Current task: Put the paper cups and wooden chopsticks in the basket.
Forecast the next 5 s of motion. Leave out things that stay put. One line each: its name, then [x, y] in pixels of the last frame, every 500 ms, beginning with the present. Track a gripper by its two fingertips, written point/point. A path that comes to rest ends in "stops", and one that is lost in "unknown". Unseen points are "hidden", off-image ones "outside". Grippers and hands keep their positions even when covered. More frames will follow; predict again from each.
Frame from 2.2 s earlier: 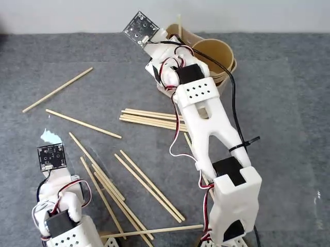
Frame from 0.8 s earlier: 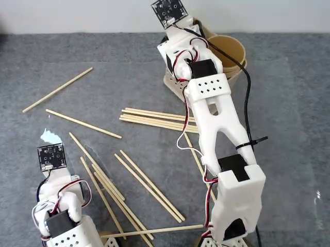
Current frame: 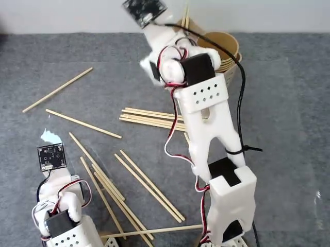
wooden chopstick: [148, 188] [148, 188] [148, 188] [148, 188] [148, 188] [149, 187] [150, 186] [150, 185] [146, 160] [144, 105] hidden
wooden chopstick: [153, 185] [153, 185] [153, 185] [153, 185] [153, 185] [153, 185] [153, 185] [153, 184] [149, 160] [147, 104] hidden
right gripper: [154, 56]/[180, 40] [156, 72]/[182, 59] [153, 98]/[178, 86] [143, 136]/[165, 123] [138, 162]/[156, 150] [140, 168]/[152, 160] [142, 175]/[148, 169] [141, 175]/[145, 171] [140, 152]/[143, 149] [143, 77]/[147, 75] [159, 2]/[165, 0]

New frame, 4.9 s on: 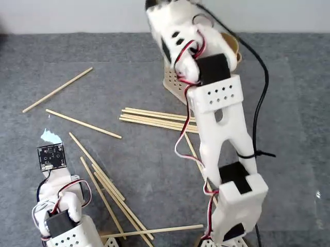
wooden chopstick: [168, 115] [168, 115] [168, 115] [168, 115] [168, 115] [168, 115] [166, 121] [157, 134] [150, 136] [152, 141] [152, 142]
wooden chopstick: [164, 117] [164, 117] [164, 117] [164, 117] [164, 117] [164, 117] [162, 122] [154, 135] [147, 138] [151, 143] [151, 144]
wooden chopstick: [165, 122] [165, 122] [165, 122] [165, 122] [165, 122] [165, 122] [164, 125] [156, 138] [148, 142] [151, 145] [151, 147]
wooden chopstick: [163, 126] [163, 126] [163, 126] [163, 126] [163, 126] [163, 126] [162, 127] [157, 140] [147, 144] [148, 148] [148, 148]
wooden chopstick: [201, 169] [201, 169] [201, 169] [201, 169] [201, 170] [205, 179] [205, 179] [200, 181] stops
wooden chopstick: [84, 124] [84, 124] [84, 124] [84, 124] [84, 124] [84, 124] [84, 124] [84, 124] [84, 124] [84, 124] [79, 130]
right gripper: [154, 2]/[159, 0] [181, 3]/[188, 1] [167, 14]/[183, 7] [153, 58]/[170, 48] [142, 115]/[155, 103] [144, 130]/[154, 114] [144, 128]/[148, 118] [143, 135]/[147, 127] [135, 138]/[139, 130] [137, 145]/[142, 135] [138, 146]/[143, 137]

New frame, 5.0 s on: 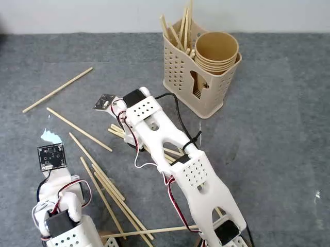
wooden chopstick: [152, 142] [141, 129] [128, 96] hidden hidden hidden hidden hidden hidden [190, 41] [190, 41]
wooden chopstick: [151, 144] [141, 132] [140, 122] [139, 122] [140, 128] [140, 128] [140, 128] [141, 133] [142, 139] [143, 145] [142, 142]
wooden chopstick: [151, 147] [147, 139] [157, 162] [161, 172] [161, 172] [161, 172] [161, 172] [160, 171] [159, 171] [157, 170] [154, 163]
right gripper: [138, 146]/[143, 137] [131, 130]/[135, 123] [122, 97]/[126, 92] [130, 49]/[135, 45] [147, 7]/[153, 3] [152, 24]/[164, 17] [158, 42]/[176, 31] [150, 77]/[167, 65] [140, 116]/[152, 104] [129, 156]/[138, 143] [134, 149]/[139, 141]

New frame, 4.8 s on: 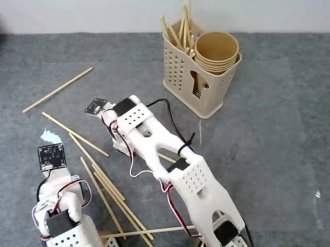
wooden chopstick: [143, 146] [139, 137] [136, 138] [118, 98] [143, 89] [153, 96] stops
wooden chopstick: [156, 169] [152, 154] [150, 153] [136, 120] [130, 75] hidden hidden hidden [187, 40] stops
wooden chopstick: [145, 152] [142, 142] [139, 142] [120, 101] [117, 97] [89, 70] stops
right gripper: [131, 152]/[137, 143] [138, 144]/[142, 139] [138, 144]/[142, 139] [128, 112]/[132, 108] [117, 65]/[122, 62] [134, 3]/[139, 0] [167, 2]/[175, 0] [160, 48]/[181, 38] [163, 110]/[181, 99] [169, 145]/[185, 135] [177, 160]/[190, 152]

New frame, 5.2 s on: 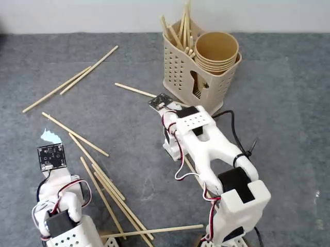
wooden chopstick: [153, 96] [153, 96] [153, 96] [153, 96] [153, 96] [153, 96] [153, 96] [153, 96] [153, 98] [145, 102] [131, 91]
wooden chopstick: [199, 180] [193, 179] [177, 147] [152, 71] hidden hidden [190, 54] stops
right gripper: [180, 163]/[192, 156] [178, 161]/[184, 157] [160, 124]/[163, 122] [136, 47]/[140, 44] [156, 0]/[161, 0] [159, 1]/[171, 0] [147, 52]/[163, 45] [143, 101]/[157, 87] [151, 108]/[160, 97] [149, 108]/[154, 103] [137, 98]/[140, 95]

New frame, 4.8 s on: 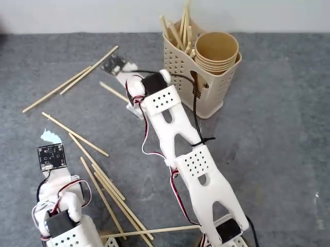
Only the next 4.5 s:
wooden chopstick: [136, 106] [125, 68] [142, 33] [154, 30] [162, 43] [174, 62] [172, 38] [178, 26] [189, 22] [188, 32]
right gripper: [140, 111]/[143, 108] [132, 78]/[135, 75] [138, 29]/[142, 27] [149, 24]/[154, 23] [159, 40]/[164, 38] [173, 64]/[178, 62] [169, 35]/[174, 33] [174, 16]/[179, 14] [185, 4]/[189, 3] [188, 8]/[203, 7]

